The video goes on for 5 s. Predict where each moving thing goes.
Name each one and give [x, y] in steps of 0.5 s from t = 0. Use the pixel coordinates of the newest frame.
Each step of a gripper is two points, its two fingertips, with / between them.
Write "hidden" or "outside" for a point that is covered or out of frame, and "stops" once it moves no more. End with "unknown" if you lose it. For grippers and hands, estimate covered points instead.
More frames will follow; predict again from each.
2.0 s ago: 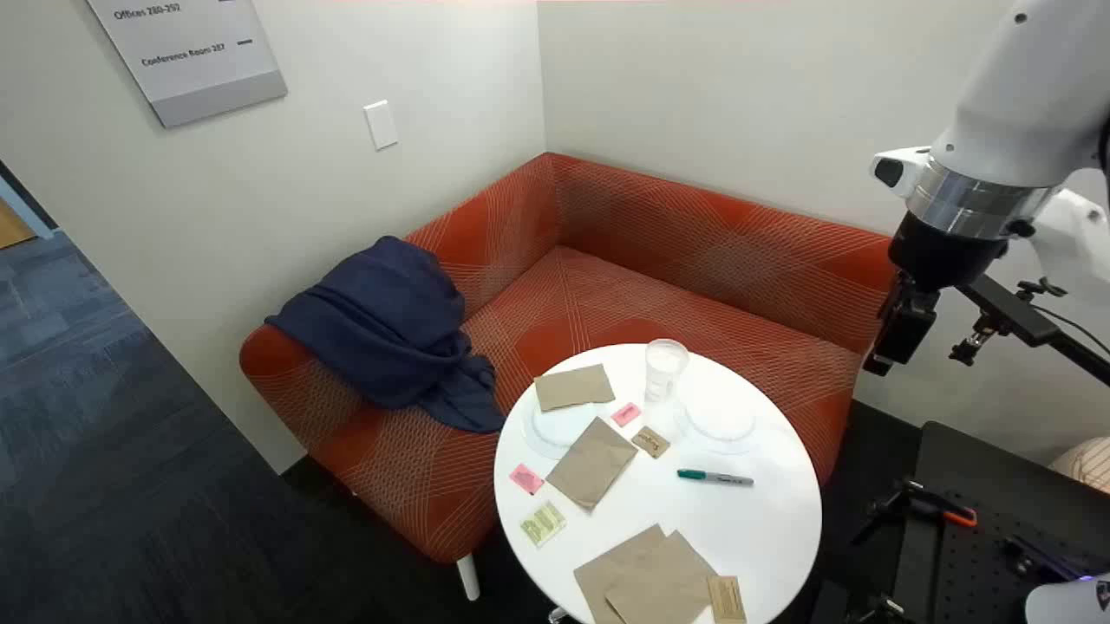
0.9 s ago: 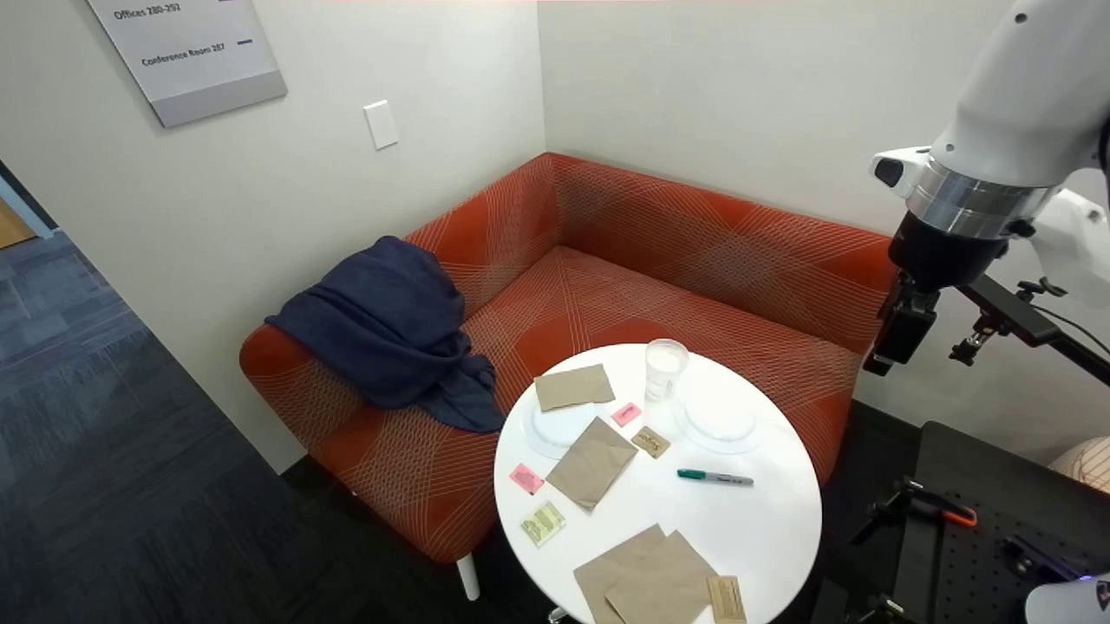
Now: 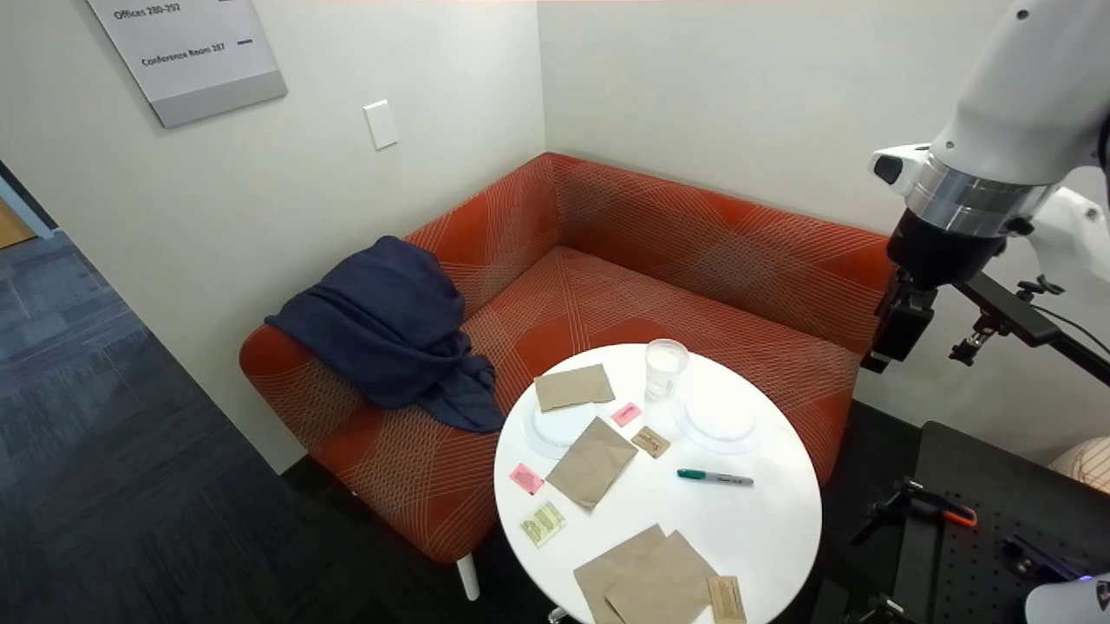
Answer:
gripper: [879, 317]/[868, 365] [835, 286]/[822, 330] [767, 267]/[758, 305] [715, 267]/[703, 305] [702, 281]/[689, 316] [707, 308]/[695, 344] [712, 321]/[700, 356] [707, 326]/[696, 362] [694, 338]/[683, 372] [685, 343]/[675, 377] [679, 348]/[669, 380]

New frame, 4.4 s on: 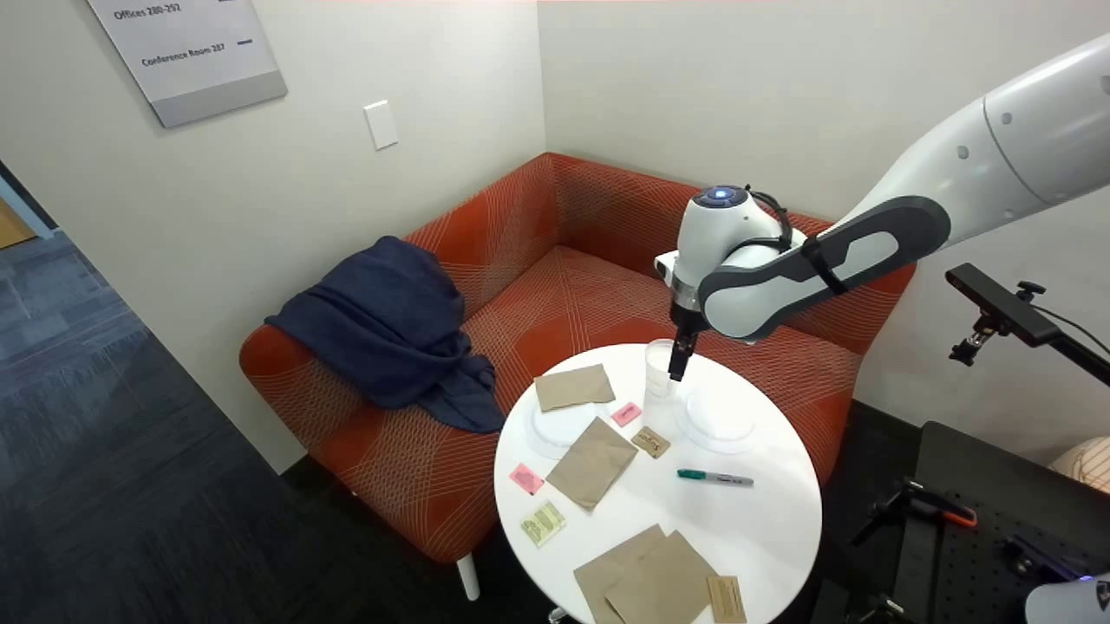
clear plastic cup: [663, 371] [663, 371] [663, 371] [663, 370] [663, 367] [663, 363] [678, 356] [688, 372] [672, 407] [665, 437] [661, 462]
gripper: [686, 343]/[676, 377] [681, 347]/[671, 379] [667, 353]/[657, 385] [655, 363]/[647, 388] [652, 376]/[649, 383] [658, 371]/[657, 373] [675, 362]/[675, 363] [685, 380]/[685, 382] [672, 419]/[672, 421] [664, 450]/[664, 453] [658, 474]/[657, 476]

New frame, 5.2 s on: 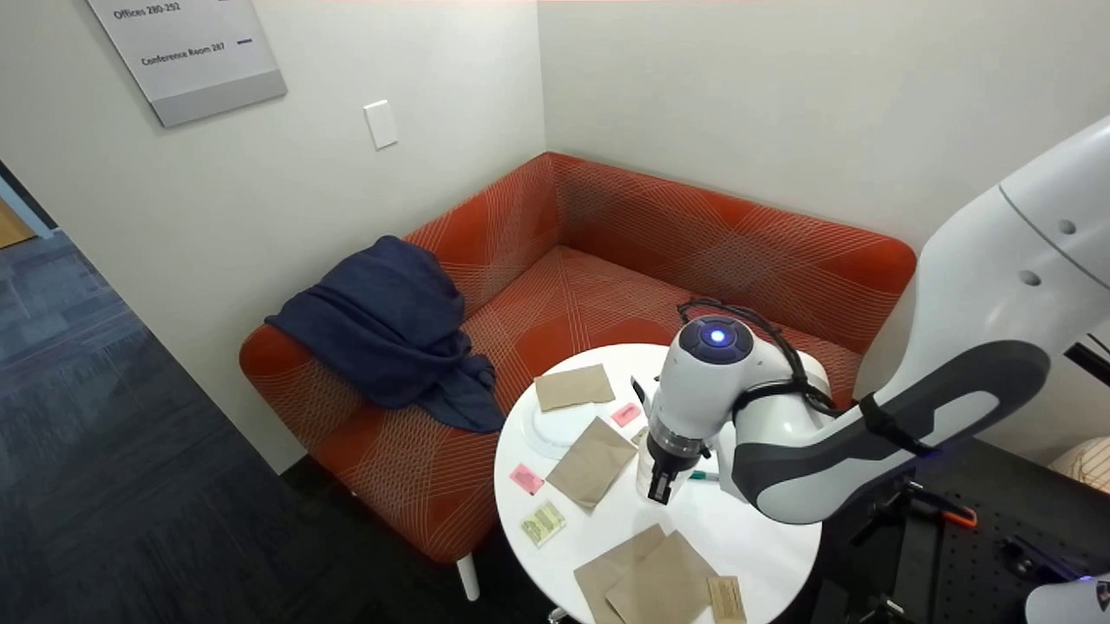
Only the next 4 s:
gripper: [657, 482]/[656, 485] [657, 494]/[656, 497] [658, 494]/[657, 496] [663, 484]/[654, 511] [662, 473]/[645, 523] [661, 454]/[638, 502] [690, 433]/[662, 481] [719, 424]/[690, 471] [735, 425]/[706, 473]

